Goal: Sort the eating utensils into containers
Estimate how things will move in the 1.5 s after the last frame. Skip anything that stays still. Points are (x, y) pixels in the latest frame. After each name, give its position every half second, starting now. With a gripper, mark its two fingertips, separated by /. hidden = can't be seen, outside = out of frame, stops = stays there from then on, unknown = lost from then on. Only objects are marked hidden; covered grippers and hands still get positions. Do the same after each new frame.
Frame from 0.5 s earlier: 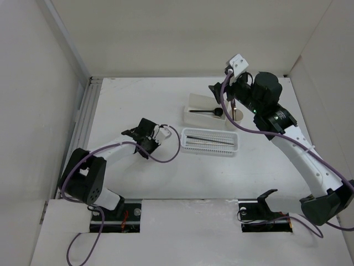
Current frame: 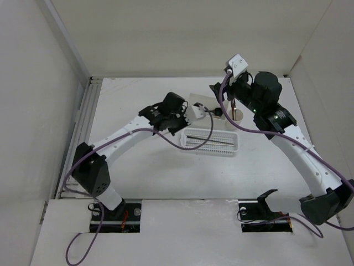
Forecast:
thin silver chopstick: (173, 131) (207, 136) stops
robot's left gripper: (180, 127)/(180, 128) (209, 133)/(209, 134) (211, 127)/(212, 140) (191, 98)/(199, 108)
robot's right gripper: (210, 84)/(226, 71) (226, 78)/(244, 64) (223, 80)/(240, 66) (227, 62)/(247, 50)

